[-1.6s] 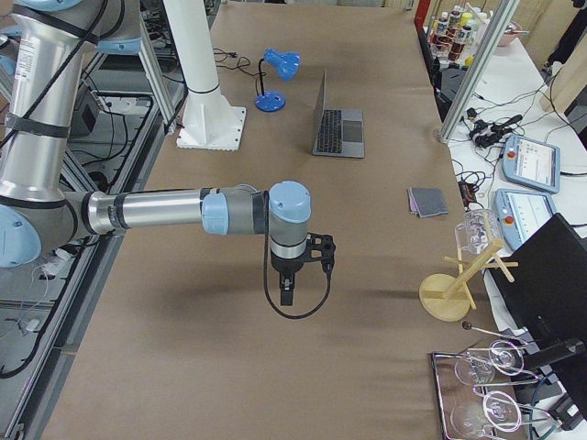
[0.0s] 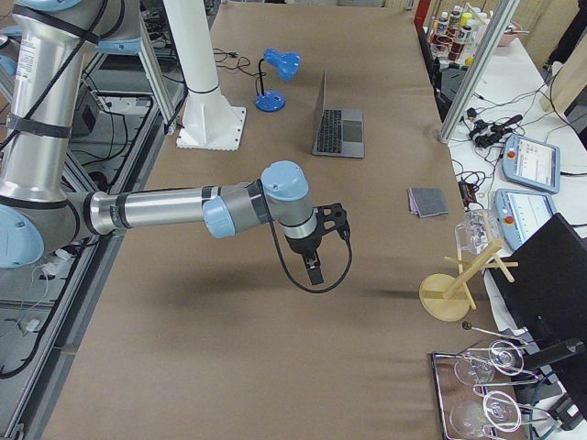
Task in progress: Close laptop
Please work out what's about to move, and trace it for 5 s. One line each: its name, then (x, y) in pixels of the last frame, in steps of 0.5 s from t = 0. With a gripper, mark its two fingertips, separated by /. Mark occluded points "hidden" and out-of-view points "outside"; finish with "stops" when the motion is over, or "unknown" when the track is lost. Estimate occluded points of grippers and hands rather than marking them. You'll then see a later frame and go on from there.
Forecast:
robot's left gripper: outside outside (352, 10)/(344, 11) (334, 37)/(328, 35) (318, 51)/(314, 49) (310, 57)/(310, 57) (311, 64)/(311, 64) (311, 71)/(311, 71) (313, 74)/(313, 74) (317, 77)/(317, 77) (322, 82)/(322, 82)
robot's right gripper: (311, 253)/(319, 282) (316, 228)/(325, 257) (318, 187)/(321, 216) (306, 155)/(304, 180) (295, 130)/(290, 150) (292, 116)/(291, 117) (293, 106)/(293, 106) (299, 103)/(299, 103) (310, 104)/(310, 104) (319, 111)/(319, 111) (325, 114)/(325, 114)

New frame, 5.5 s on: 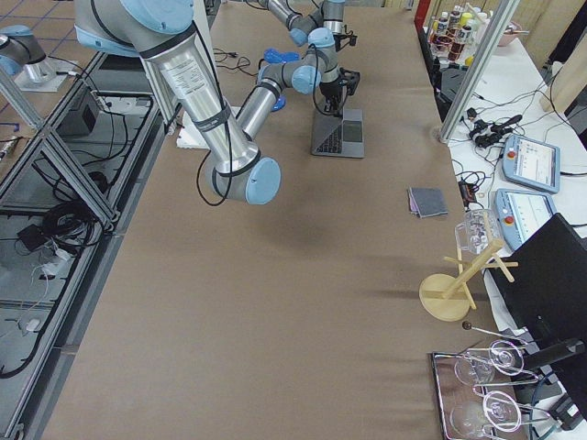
robot's left gripper: (328, 86)/(328, 86) (337, 90)/(337, 90) (348, 94)/(348, 94) (355, 95)/(355, 95) (358, 98)/(358, 98) (358, 102)/(358, 102) (355, 107)/(355, 107) (354, 109)/(354, 109) (355, 103)/(355, 104) (355, 70)/(353, 75) (355, 29)/(348, 38)
robot's right gripper: (337, 117)/(337, 117) (347, 121)/(347, 121) (351, 127)/(351, 127) (354, 132)/(354, 132) (357, 136)/(357, 136) (356, 140)/(356, 140) (355, 146)/(355, 146) (353, 146)/(353, 146) (360, 142)/(360, 143) (358, 153)/(356, 164) (343, 191)/(344, 212)

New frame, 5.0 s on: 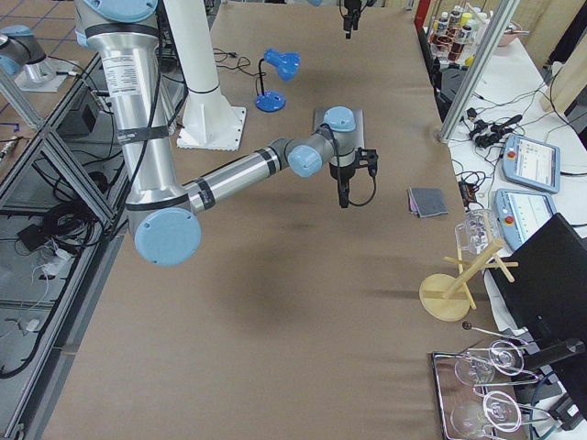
robot's left gripper: (354, 32)/(348, 40) (353, 4)/(344, 12) outside/(337, 4) outside/(334, 1) outside stops
robot's right gripper: (345, 186)/(345, 206) (325, 253)/(333, 278) (292, 292)/(299, 323) (278, 299)/(281, 331) (277, 294)/(281, 327) (274, 296)/(277, 328) stops

